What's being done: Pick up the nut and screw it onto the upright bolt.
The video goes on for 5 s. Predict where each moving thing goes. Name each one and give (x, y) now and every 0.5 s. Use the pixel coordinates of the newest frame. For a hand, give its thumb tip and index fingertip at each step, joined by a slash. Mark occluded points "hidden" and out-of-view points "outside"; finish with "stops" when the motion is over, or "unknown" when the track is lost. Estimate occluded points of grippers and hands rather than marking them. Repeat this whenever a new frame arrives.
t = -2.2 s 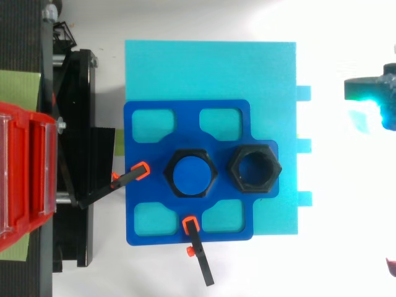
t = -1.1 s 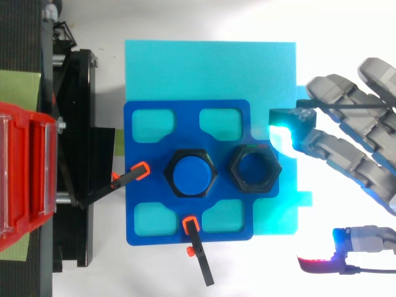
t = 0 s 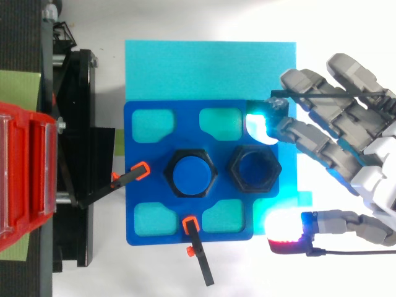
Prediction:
black hex nut: (254, 168) (254, 168) (254, 168) (253, 166) (252, 167) (264, 172) (295, 173) (305, 160) (244, 155) (200, 162) (193, 170)
five-fingered robot hand: (270, 226)/(252, 125) (267, 214)/(250, 116) (263, 209)/(248, 117) (260, 204)/(249, 122) (259, 203)/(252, 131) (273, 210)/(263, 134) (309, 217)/(291, 130) (320, 212)/(300, 107) (260, 204)/(238, 102) (217, 204)/(192, 114) (209, 209)/(185, 125)

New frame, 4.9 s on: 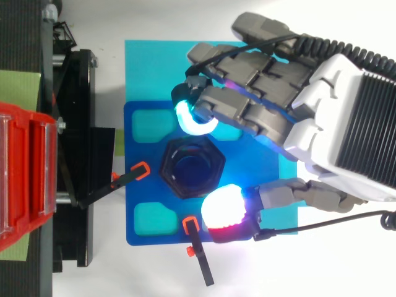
black hex nut: (192, 167) (194, 179) (195, 181) (195, 178) (194, 176) stops
five-fingered robot hand: (209, 206)/(184, 122) (211, 218)/(185, 137) (212, 220)/(186, 139) (213, 216)/(186, 135) (214, 212)/(187, 130) (213, 211)/(186, 131) (211, 214)/(181, 129) (208, 226)/(167, 122) (202, 251)/(145, 133) (195, 294)/(129, 190) (195, 279)/(135, 178)

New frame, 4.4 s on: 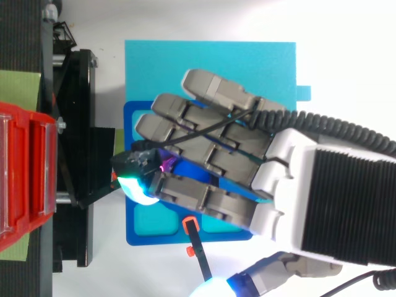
five-fingered robot hand: (196, 296)/(127, 192) (195, 282)/(133, 180) (194, 267)/(139, 168) (196, 244)/(152, 152) (199, 215)/(178, 140) (194, 201)/(186, 133) (191, 235)/(159, 155) (187, 269)/(133, 178) (187, 277)/(132, 187) (192, 267)/(138, 181) (196, 242)/(149, 159)

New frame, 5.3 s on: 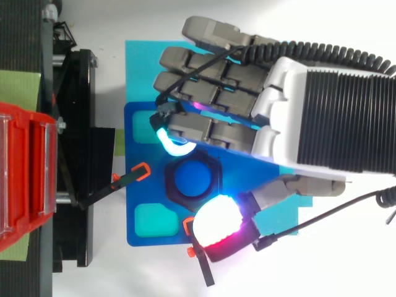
five-fingered robot hand: (200, 223)/(169, 147) (206, 196)/(206, 139) (198, 201)/(156, 123) (175, 232)/(120, 146) (171, 252)/(116, 167) (175, 257)/(130, 180) (176, 243)/(139, 173) (183, 218)/(150, 153) (187, 194)/(178, 135) (181, 206)/(147, 130) (174, 218)/(116, 124)

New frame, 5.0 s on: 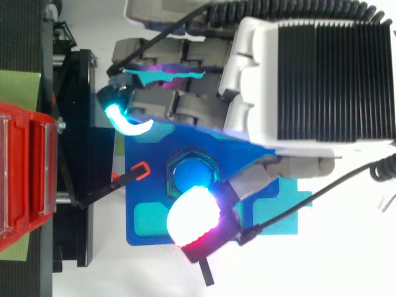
five-fingered robot hand: (174, 218)/(116, 124) (178, 239)/(119, 148) (182, 260)/(122, 172) (186, 273)/(126, 187) (193, 254)/(140, 172) (200, 233)/(157, 157) (211, 204)/(187, 143) (215, 189)/(186, 126) (202, 209)/(143, 130) (195, 230)/(121, 146) (195, 242)/(122, 161)

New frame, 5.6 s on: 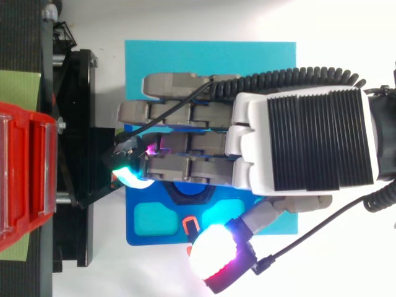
five-fingered robot hand: (196, 256)/(123, 180) (201, 242)/(133, 171) (206, 227)/(148, 159) (212, 207)/(168, 144) (221, 185)/(202, 131) (219, 184)/(179, 117) (207, 222)/(150, 143) (201, 249)/(140, 167) (201, 252)/(132, 173) (204, 249)/(137, 173) (205, 247)/(140, 173)

